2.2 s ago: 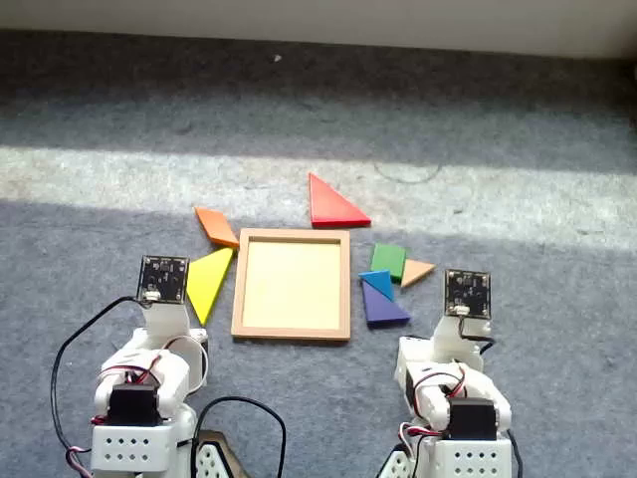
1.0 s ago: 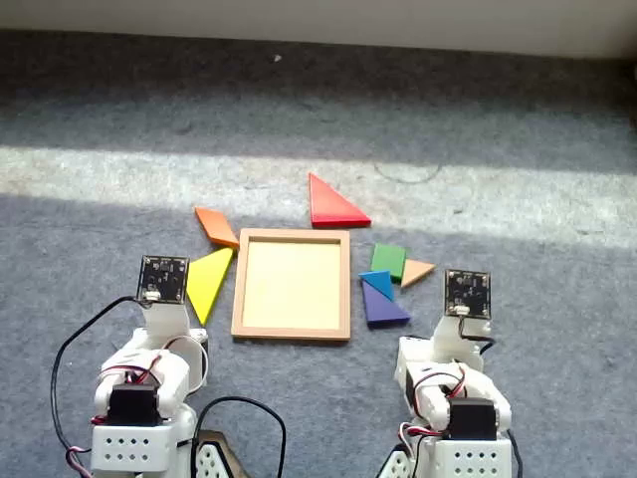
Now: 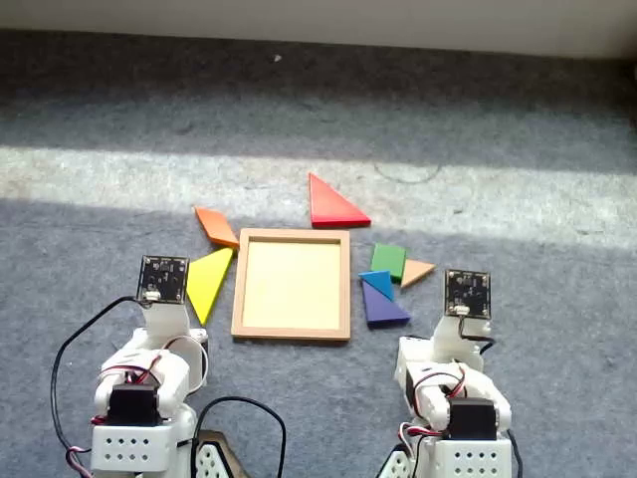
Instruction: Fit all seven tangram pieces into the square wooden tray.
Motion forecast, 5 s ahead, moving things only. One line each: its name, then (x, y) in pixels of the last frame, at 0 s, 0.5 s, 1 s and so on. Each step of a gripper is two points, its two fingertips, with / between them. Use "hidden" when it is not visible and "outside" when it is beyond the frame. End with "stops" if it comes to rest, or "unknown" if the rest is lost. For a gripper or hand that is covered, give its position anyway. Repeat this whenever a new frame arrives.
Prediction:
left gripper: (171, 351)/(181, 352) (156, 350)/(166, 349) (141, 344)/(151, 344) (124, 322)/(134, 322) (124, 308)/(139, 314) (115, 284)/(154, 309) (135, 284)/(190, 310) (153, 283)/(218, 309) (163, 272)/(220, 295) (172, 264)/(221, 285) (177, 267)/(224, 291)
right gripper: (430, 351)/(440, 352) (431, 350)/(441, 352) (439, 342)/(449, 344) (445, 315)/(456, 316) (435, 319)/(446, 320) (437, 319)/(448, 320) stops

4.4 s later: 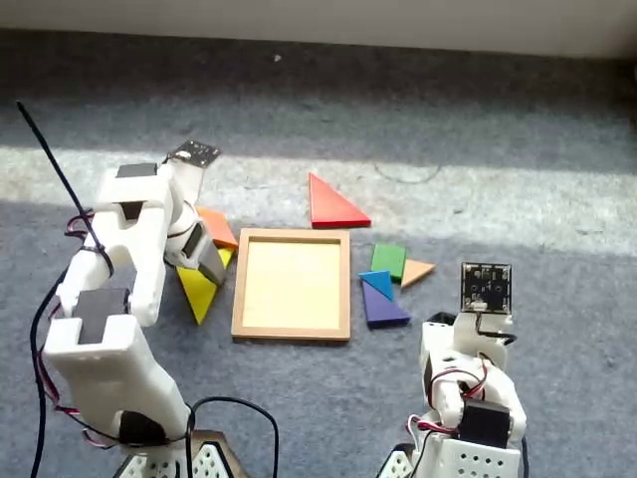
large yellow triangle: (202, 280) (206, 282) (209, 284) (213, 286) (216, 287) (217, 287) (216, 285) (221, 262) stops
left gripper: (171, 263)/(221, 284) (176, 267)/(223, 289) (180, 271)/(227, 295) (183, 275)/(232, 301) (187, 280)/(238, 307) (183, 283)/(236, 305) (177, 288)/(231, 302) (192, 281)/(224, 297) (193, 260)/(242, 281) (184, 256)/(235, 274) (187, 257)/(237, 274)

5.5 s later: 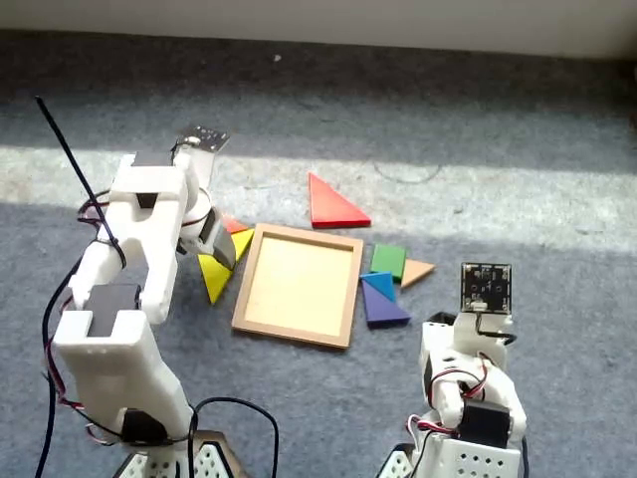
large yellow triangle: (220, 261) (220, 258) (220, 257) (221, 254) (225, 252) (283, 273) (304, 282) (324, 292) (318, 288) stops
left gripper: (182, 251)/(232, 269) (187, 250)/(234, 268) (201, 251)/(233, 266) (212, 250)/(227, 260) (216, 251)/(228, 258) (273, 271)/(285, 278) (294, 281)/(306, 287) (315, 292)/(327, 297) (299, 271)/(334, 279) (291, 267)/(329, 280) (275, 274)/(315, 289)

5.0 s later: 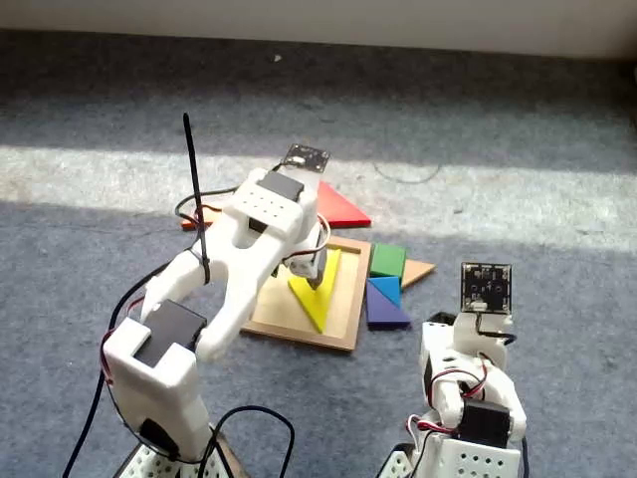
large yellow triangle: (317, 287) (317, 287) (307, 286) (299, 283) (291, 281) (283, 279) stops
large red triangle: (332, 206) (332, 206) (332, 206) (332, 206) (332, 206) (332, 206) (332, 206) (332, 206) (332, 206) (332, 206) (357, 222)
square wooden tray: (307, 288) (307, 288) (296, 287) (287, 284) (279, 281) (271, 279) stops
left gripper: (275, 274)/(315, 289) (229, 267)/(270, 279) (234, 277)/(250, 283) (211, 273)/(235, 278) (188, 269)/(221, 272) (165, 265)/(206, 267) (149, 269)/(191, 265) (133, 271)/(174, 262) stops
right gripper: (441, 316)/(452, 318) (441, 316)/(452, 318) (441, 316)/(452, 318) (442, 310)/(454, 312) (444, 305)/(455, 306) (445, 300)/(457, 301) (404, 268)/(427, 260) (344, 240)/(381, 221) (309, 231)/(352, 206) (299, 228)/(345, 200) (326, 234)/(370, 213)

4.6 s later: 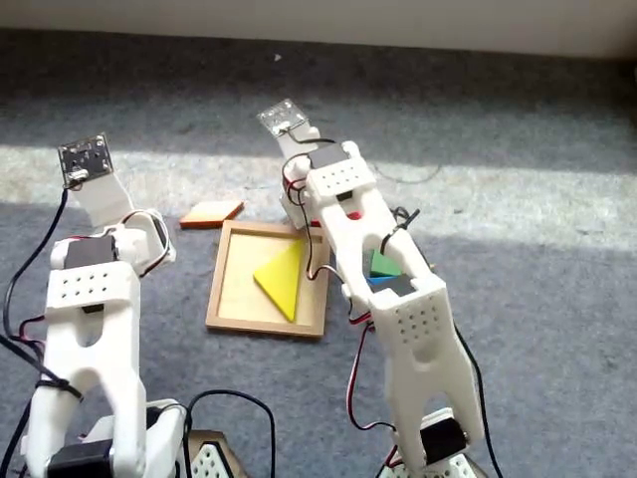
large red triangle: (332, 206) (364, 227) (395, 247) (402, 252) hidden hidden hidden hidden (390, 245) (391, 246) (386, 241)
green square: (388, 262) (391, 273) (394, 284) stops
small blue triangle: (388, 288) (394, 299) (399, 310) stops
medium purple triangle: (382, 310) (381, 315) (379, 321) stops
small tan triangle: (414, 271) hidden hidden (424, 280) hidden hidden hidden (424, 280) stops
right gripper: (299, 227)/(344, 199) (333, 236)/(376, 216) (368, 245)/(408, 234) (379, 242)/(417, 233) (381, 266)/(420, 249) (374, 285)/(416, 259) (369, 274)/(412, 250) (364, 266)/(408, 243) (359, 262)/(404, 239) (362, 258)/(402, 238) (371, 253)/(396, 237)

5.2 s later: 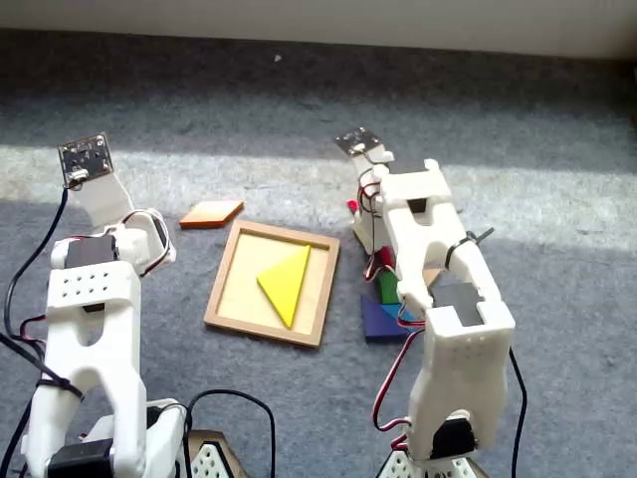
large red triangle: (382, 237) (336, 246) (290, 245) (268, 241) (270, 245) (268, 250) (267, 252) (257, 259) (250, 274) stops
right gripper: (374, 250)/(392, 235) (333, 261)/(347, 246) (293, 262)/(304, 249) (272, 260)/(283, 244) (274, 267)/(285, 243) (274, 274)/(284, 247) (266, 275)/(279, 247) (262, 283)/(272, 252) (265, 304)/(272, 259) (263, 313)/(272, 261) (273, 307)/(288, 264)

